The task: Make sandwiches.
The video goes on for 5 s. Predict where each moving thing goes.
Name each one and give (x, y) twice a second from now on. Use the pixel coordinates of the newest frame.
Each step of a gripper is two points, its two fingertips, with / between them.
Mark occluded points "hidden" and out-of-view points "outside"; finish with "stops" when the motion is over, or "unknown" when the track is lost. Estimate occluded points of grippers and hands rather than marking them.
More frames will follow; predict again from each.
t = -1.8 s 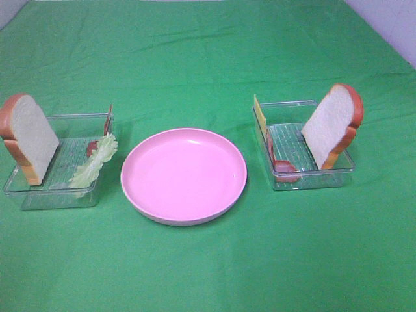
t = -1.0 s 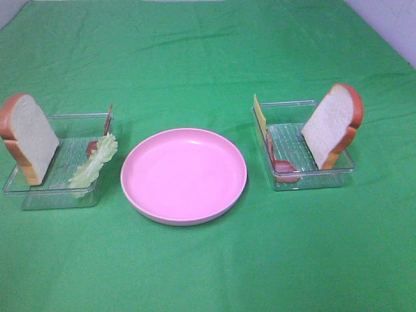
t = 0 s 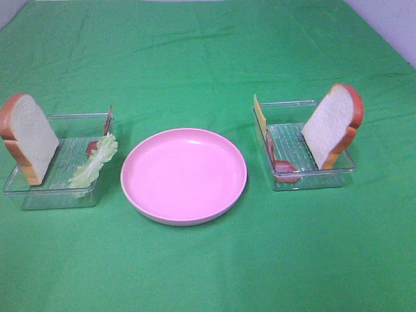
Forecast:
white bread slice: (29, 138) (29, 138) (29, 138) (29, 138) (29, 138) (29, 138) (28, 136) (22, 117) (15, 97) (25, 80) (103, 70)
left gripper: outside outside outside outside outside outside (13, 120)/(40, 119) outside outside outside (90, 44)/(110, 37)

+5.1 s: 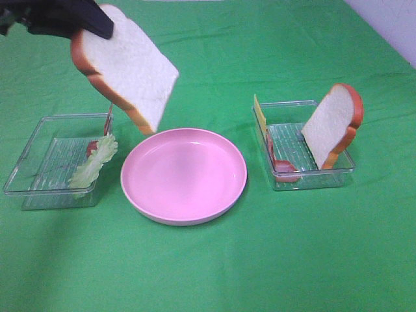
white bread slice: (124, 68) (192, 132) (194, 151) (198, 161) (195, 166) (189, 169) (183, 177) (181, 181) stops
left gripper: (90, 44)/(110, 37) (168, 111)/(186, 107) (171, 130)/(189, 127) (175, 140)/(191, 137) (166, 146)/(190, 141) (152, 150)/(187, 144) (122, 143)/(165, 139) (84, 140)/(132, 142) (78, 153)/(125, 158) (86, 159)/(120, 163) (95, 158)/(109, 161)

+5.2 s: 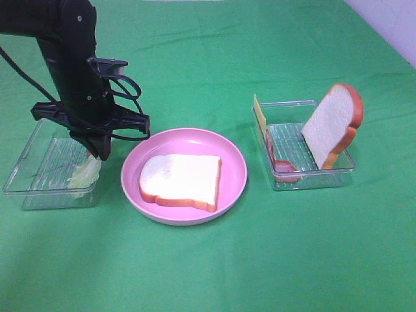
lettuce leaf: (90, 165) (125, 148) (168, 132) (186, 156) (198, 173) (189, 171) (186, 175) stops
left gripper: (98, 157)/(105, 160) (123, 137)/(129, 139) (154, 117)/(159, 118) (170, 143)/(175, 144) (178, 161)/(183, 162) (164, 159)/(171, 161) (136, 134)/(164, 133) (97, 103)/(140, 102) (68, 99)/(112, 102) (80, 119)/(120, 121) (89, 122)/(124, 124)

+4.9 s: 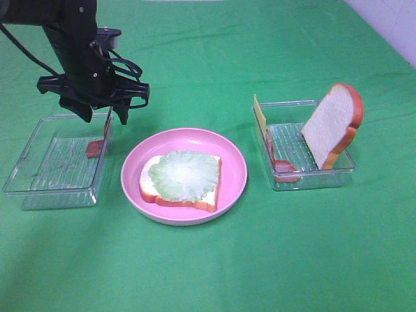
bacon strip: (103, 135) (103, 135) (103, 135) (105, 130) (135, 115) (203, 135) (198, 151) (191, 162) (183, 168) (179, 171) (179, 171)
left gripper: (88, 122)/(124, 124) (92, 122)/(124, 124) (101, 122)/(114, 123) (107, 114)/(111, 115) (132, 94)/(136, 95) (197, 116)/(202, 116) (181, 132)/(186, 133) (156, 129)/(175, 132) (124, 111)/(167, 120) (107, 102)/(163, 114) outside

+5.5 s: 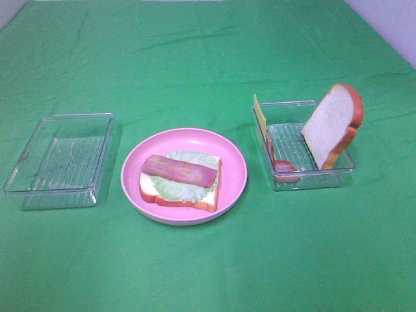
bacon strip: (279, 162) (279, 162) (279, 162) (279, 162) (279, 162) (279, 162) (281, 158) (283, 155) (285, 129) (276, 75) (226, 80)
right gripper: outside outside outside outside outside (295, 107)/(335, 109) (288, 117)/(314, 118) (280, 127)/(293, 127) (280, 110)/(284, 109) (276, 55)/(280, 55) (227, 58)/(231, 58)

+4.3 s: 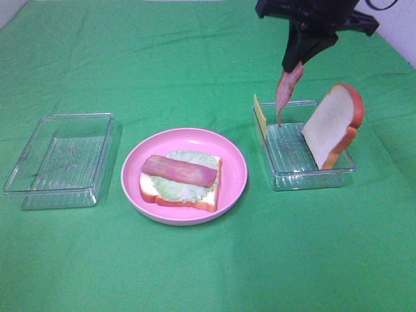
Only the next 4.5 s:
bacon strip: (286, 88) (252, 56) (176, 130) (150, 169) (167, 171) (172, 174) stops
right gripper: (286, 71)/(291, 70) (252, 32)/(257, 32) (176, 108)/(181, 108) (158, 147)/(162, 147) (173, 144)/(193, 141) (188, 134)/(220, 129) (221, 116)/(254, 111) (240, 112)/(270, 107) (249, 119)/(266, 115) (259, 117)/(265, 115)

